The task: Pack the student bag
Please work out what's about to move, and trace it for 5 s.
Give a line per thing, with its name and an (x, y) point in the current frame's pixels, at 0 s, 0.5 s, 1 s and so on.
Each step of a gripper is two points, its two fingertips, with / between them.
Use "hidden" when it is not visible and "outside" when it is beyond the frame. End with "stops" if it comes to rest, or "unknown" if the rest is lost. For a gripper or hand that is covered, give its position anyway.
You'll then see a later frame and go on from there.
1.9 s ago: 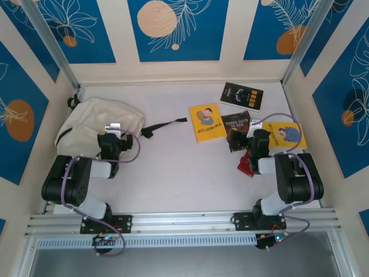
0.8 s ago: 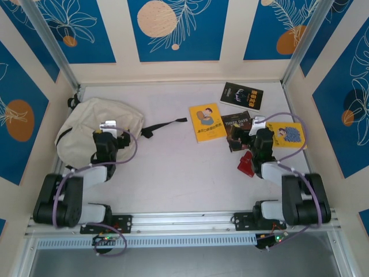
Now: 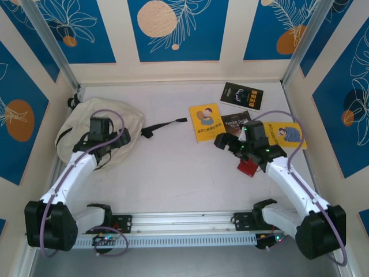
cream backpack: (99, 133) (99, 133) (105, 134) (124, 135) (128, 135) (129, 135) (129, 135) (146, 141) (152, 144) stops
robot's left gripper: (104, 142)/(124, 135) (108, 158)/(128, 150) (122, 161)/(140, 154) (161, 149)/(178, 146) (134, 143)/(151, 137) (128, 157)/(144, 152) (130, 157)/(145, 152) (139, 154)/(151, 151) (150, 141)/(159, 140) (158, 133)/(164, 132) (156, 139)/(161, 138)
robot's right gripper: (217, 141)/(234, 149) (191, 153)/(209, 158) (189, 149)/(206, 155) (198, 149)/(216, 157) (178, 147)/(193, 152) (169, 145)/(177, 148) (168, 143)/(169, 144) (185, 150)/(185, 150) (188, 142)/(195, 141) (178, 140)/(184, 137) (185, 137)/(188, 136)

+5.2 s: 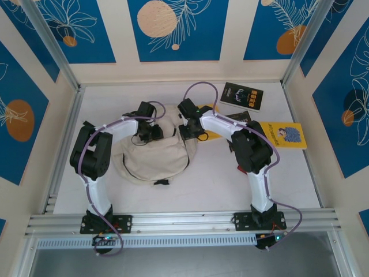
cream backpack: (153, 145) (153, 145) (153, 145) (153, 145) (153, 145) (153, 145) (152, 145) (151, 145) (151, 144) (153, 139) (154, 137)
robot's left gripper: (156, 139)/(161, 138) (159, 131)/(165, 129) (167, 128)/(171, 127) (174, 125)/(176, 125) (184, 121)/(184, 121) (184, 125)/(184, 125) (184, 125)/(184, 125) (179, 123)/(182, 122) (182, 141)/(182, 141) (185, 138)/(185, 138) (186, 134)/(187, 134)
robot's right gripper: (185, 137)/(189, 136) (180, 137)/(185, 136) (182, 138)/(184, 137) (182, 138)/(182, 138) (183, 140)/(183, 140) (184, 145)/(184, 145) (183, 163)/(183, 163) (181, 161)/(181, 161) (181, 159)/(181, 159) (180, 160)/(181, 160) (173, 170)/(174, 170)

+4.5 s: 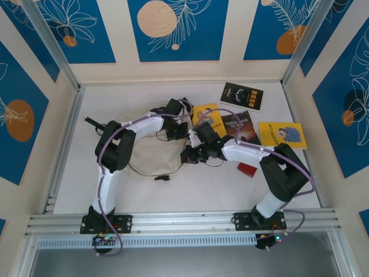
cream backpack: (153, 139) (154, 137) (155, 136) (155, 136) (155, 136) (154, 136) (153, 135) (152, 134) (151, 133) (149, 132) (147, 132)
robot's left gripper: (185, 138)/(185, 138) (186, 134)/(187, 134) (169, 125)/(176, 123) (164, 161)/(174, 161) (174, 175)/(183, 175) (173, 176)/(181, 176) (175, 175)/(180, 174) (171, 169)/(177, 168) (170, 167)/(173, 167) (167, 166)/(172, 166) (164, 165)/(166, 164)
robot's right gripper: (180, 161)/(181, 161) (173, 170)/(174, 170) (183, 155)/(192, 157) (192, 149)/(202, 154) (192, 149)/(201, 155) (185, 149)/(194, 156) (178, 151)/(185, 156) (178, 151)/(183, 155) (178, 152)/(182, 155) (174, 150)/(176, 152) (171, 151)/(172, 152)

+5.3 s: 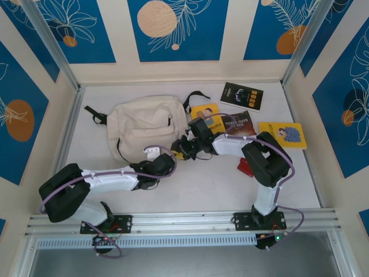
cream backpack: (147, 132) (147, 132) (149, 129) (153, 129) (156, 129) (156, 129) (155, 126) stops
robot's left gripper: (162, 164)/(162, 164) (162, 165)/(163, 165) (158, 165)/(159, 165) (159, 164)/(159, 164) (168, 163)/(169, 163) (162, 162)/(162, 162) (153, 158)/(153, 158) (157, 157)/(157, 157) (159, 158)/(159, 158) stops
robot's right gripper: (171, 151)/(175, 154) (170, 147)/(174, 151) (179, 145)/(180, 146) (182, 136)/(189, 141) (182, 151)/(190, 159) (183, 147)/(185, 149) (185, 138)/(188, 140) (183, 140)/(190, 148) (168, 146)/(175, 155) (166, 143)/(171, 150) (165, 141)/(168, 146)

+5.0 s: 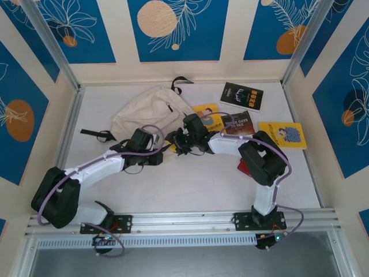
cream backpack: (154, 125) (154, 125) (154, 125) (154, 125) (154, 126) (155, 127) (155, 127) (149, 129) (145, 129) stops
robot's left gripper: (157, 158)/(161, 158) (155, 161)/(162, 160) (156, 161)/(162, 161) (155, 160)/(155, 160) (152, 158)/(152, 158) (147, 157)/(147, 157) (139, 153)/(139, 153) (122, 151)/(122, 151) (104, 147)/(121, 142) (105, 144)/(126, 137) (115, 145)/(135, 139)
robot's right gripper: (165, 141)/(168, 146) (165, 143)/(168, 146) (165, 143)/(167, 146) (169, 149)/(170, 150) (171, 152)/(171, 153) (174, 154)/(175, 154) (175, 153)/(177, 155) (178, 141)/(189, 147) (194, 131)/(206, 135) (192, 128)/(203, 132) (187, 150)/(198, 154)

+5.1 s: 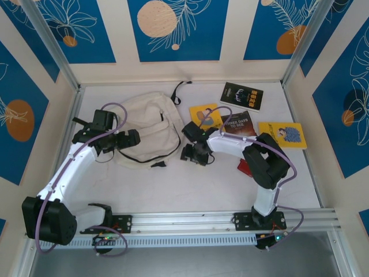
yellow book with cartoon boy: (208, 122) (208, 122) (205, 122) (203, 122) (203, 131) (203, 143) (205, 152) stops
robot's left gripper: (116, 145)/(136, 139) (119, 145)/(139, 140) (122, 145)/(140, 140) (123, 146)/(141, 140) (126, 146)/(144, 140) (131, 147)/(149, 142) (153, 150)/(171, 150) (182, 148)/(194, 149) (186, 150)/(197, 151) (188, 153)/(197, 153) (190, 153)/(198, 152)
robot's right gripper: (186, 158)/(198, 161) (205, 136)/(218, 140) (214, 129)/(226, 132) (210, 133)/(216, 135) (210, 136)/(211, 136) (211, 155)/(212, 155) (214, 164)/(225, 167) (219, 154)/(227, 159) (217, 158)/(222, 161) (216, 158)/(220, 160) (215, 158)/(219, 160)

